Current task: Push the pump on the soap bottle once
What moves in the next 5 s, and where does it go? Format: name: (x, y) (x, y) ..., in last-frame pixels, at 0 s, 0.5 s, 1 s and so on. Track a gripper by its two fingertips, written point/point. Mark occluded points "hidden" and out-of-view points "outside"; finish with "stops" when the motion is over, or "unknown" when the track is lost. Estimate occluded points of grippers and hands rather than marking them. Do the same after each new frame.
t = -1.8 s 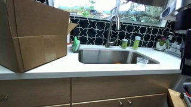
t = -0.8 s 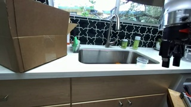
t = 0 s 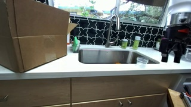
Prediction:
gripper: (176, 63)/(165, 63) (168, 48)/(157, 48) (160, 25)/(150, 22) (160, 25)/(150, 22) (151, 21)/(142, 18) (141, 26)/(133, 24) (140, 26)/(132, 25) (135, 35)/(128, 33) (132, 33)/(126, 32) (129, 34)/(127, 34) (127, 33)/(127, 33)

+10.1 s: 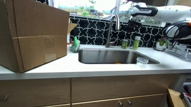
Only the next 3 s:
gripper: (127, 35)/(127, 35) (127, 36)/(126, 36) (127, 36)/(127, 36) (127, 36)/(127, 36) (128, 36)/(126, 35) (129, 34)/(124, 32) (131, 31)/(125, 29)

